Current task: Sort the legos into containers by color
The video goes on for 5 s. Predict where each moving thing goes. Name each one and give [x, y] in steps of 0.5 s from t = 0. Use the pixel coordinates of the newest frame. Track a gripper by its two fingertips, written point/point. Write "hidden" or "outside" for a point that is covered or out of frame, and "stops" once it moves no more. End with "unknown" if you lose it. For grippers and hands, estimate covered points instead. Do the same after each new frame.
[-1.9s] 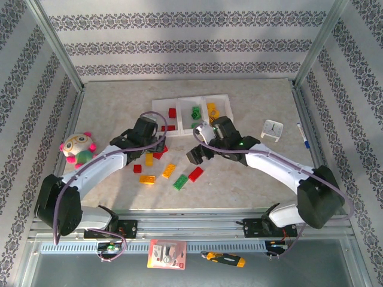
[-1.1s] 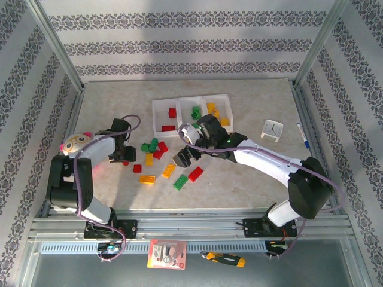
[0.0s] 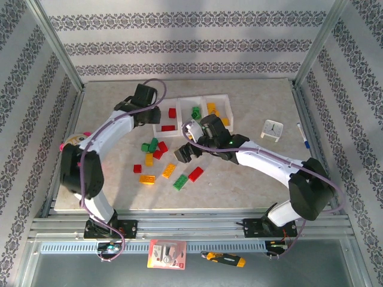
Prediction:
long yellow lego brick: [169, 170] [169, 170] [169, 170] hidden hidden hidden hidden hidden [216, 120] hidden hidden
robot's left gripper: [152, 116]/[156, 116] [160, 115]/[172, 117] [142, 114]/[163, 115] [113, 135]/[135, 131] [113, 136]/[134, 132] [113, 137]/[135, 134] [121, 135]/[143, 135] [160, 127]/[178, 138] [171, 130]/[188, 143] [146, 150]/[167, 150] [135, 177]/[157, 175]
robot's right gripper: [176, 152]/[189, 139] [181, 148]/[196, 137] [171, 164]/[183, 148] [166, 176]/[175, 159] [164, 178]/[173, 161] [165, 177]/[171, 165] [174, 161]/[182, 151] [206, 117]/[219, 115] [208, 108]/[226, 107] [201, 116]/[219, 110] [195, 121]/[213, 114]

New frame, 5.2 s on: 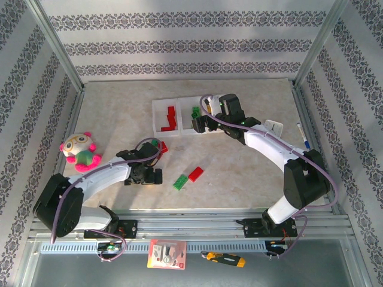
long yellow lego brick: [147, 179] hidden hidden hidden hidden hidden hidden [222, 111] stops
robot's left gripper: [135, 181]/[157, 180] [140, 181]/[154, 181] [155, 160]/[168, 160] [192, 116]/[204, 118] [207, 103]/[218, 106] [203, 99]/[221, 105] [172, 106]/[192, 109] [140, 121]/[161, 119] [138, 122]/[160, 119] [138, 125]/[159, 123] [129, 133]/[150, 130]
robot's right gripper: [195, 121]/[213, 114] [195, 121]/[213, 114] [207, 124]/[226, 119] [225, 126]/[246, 124] [229, 130]/[249, 128] [220, 138]/[239, 133] [202, 161]/[218, 149] [192, 180]/[204, 165] [189, 181]/[202, 167] [191, 173]/[201, 164] [171, 127]/[182, 119]

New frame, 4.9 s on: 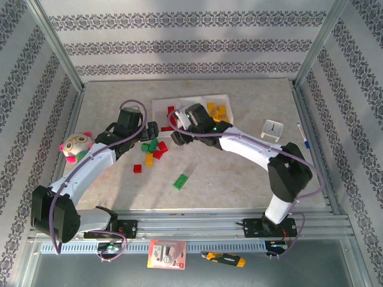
small red lego brick: [138, 169] [138, 169] [138, 169] [138, 169] [138, 169] hidden hidden hidden [172, 110] stops
robot's left gripper: [131, 131]/[153, 128] [124, 149]/[146, 144] [126, 157]/[146, 154] [132, 166]/[144, 165] [134, 169]/[141, 169] [142, 128]/[149, 127] [160, 103]/[166, 103] [158, 103]/[175, 104] [139, 125]/[160, 123] [121, 135]/[143, 130] [118, 135]/[139, 130]
robot's right gripper: [175, 135]/[186, 128] [160, 115]/[171, 108] [158, 115]/[174, 106] [172, 125]/[189, 114] [175, 126]/[191, 116] [181, 125]/[198, 115] [185, 125]/[202, 115] [188, 127]/[206, 118] [183, 152]/[198, 138] [178, 185]/[188, 168] [174, 188]/[184, 171]

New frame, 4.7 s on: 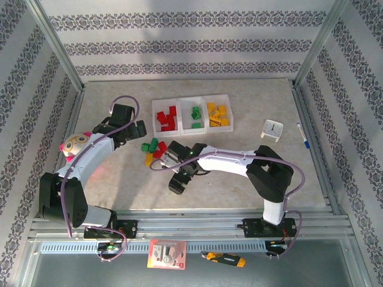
robot's left gripper: [118, 134]/[139, 129] [118, 135]/[139, 130] [118, 135]/[139, 130] [120, 136]/[141, 130] [136, 140]/[157, 139] [136, 148]/[156, 146] [137, 155]/[157, 153] [144, 157]/[157, 156] [141, 161]/[154, 160] [139, 164]/[151, 164] [141, 163]/[147, 162]
robot's right gripper: [176, 188]/[186, 171] [174, 188]/[185, 172] [177, 186]/[185, 174] [180, 178]/[189, 168] [193, 140]/[204, 134] [186, 112]/[198, 106] [185, 111]/[203, 103] [194, 126]/[212, 118] [193, 124]/[211, 117] stops

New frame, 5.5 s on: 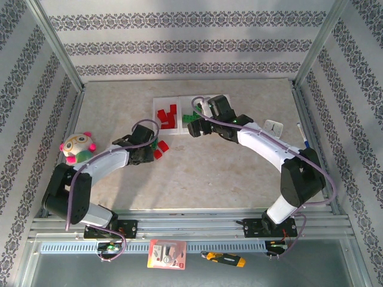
yellow lego brick: hidden [174, 127] [200, 119] [222, 113] [221, 114] [221, 114] [221, 114] [221, 114] [221, 114] hidden hidden
red lego brick: [163, 146] [163, 146] [163, 146] [163, 146] [163, 146] [163, 146] hidden hidden [170, 142] [175, 128] [181, 109]
robot's left gripper: [143, 156]/[149, 156] [169, 134]/[174, 134] [203, 111]/[208, 112] [206, 104]/[221, 108] [175, 108]/[196, 112] [123, 143]/[144, 138] [118, 146]/[139, 140] [119, 148]/[140, 142] [120, 149]/[141, 143] [132, 151]/[153, 146] [138, 158]/[156, 149]
robot's right gripper: [192, 127]/[209, 120] [211, 122]/[230, 118] [229, 127]/[250, 127] [231, 130]/[251, 129] [202, 140]/[220, 132] [165, 143]/[180, 133] [159, 145]/[172, 137] [161, 148]/[171, 142] [167, 146]/[171, 144] [186, 119]/[189, 118] [185, 111]/[189, 110]

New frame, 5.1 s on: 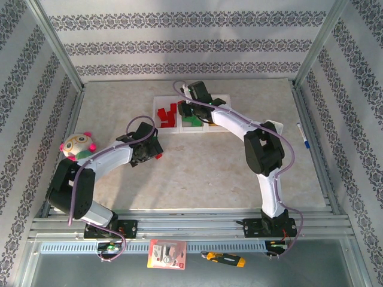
red lego brick: [182, 106] [162, 113] [165, 116] hidden hidden [165, 116] stops
small red lego brick: [157, 154] [157, 154] [157, 155] [162, 134] [167, 122] [171, 119] stops
green lego brick: hidden hidden hidden [153, 143] [153, 143] [153, 143] [153, 143] [153, 143] [152, 142] [162, 134] [180, 122]
robot's left gripper: [139, 159]/[156, 150] [144, 159]/[158, 151] [151, 156]/[159, 151] [155, 144]/[160, 141] [165, 113]/[171, 110] [153, 109]/[173, 108] [145, 128]/[164, 135] [148, 134]/[162, 139] [150, 140]/[157, 142] [152, 127]/[158, 128] [182, 104]/[188, 105]
robot's right gripper: [181, 109]/[185, 108] [164, 111]/[174, 107] [171, 110]/[183, 105] [182, 114]/[195, 110] [192, 124]/[206, 119] [188, 124]/[202, 119] [177, 135]/[190, 125] [178, 135]/[190, 126] [178, 135]/[190, 126] [181, 134]/[193, 125] [190, 130]/[204, 123]

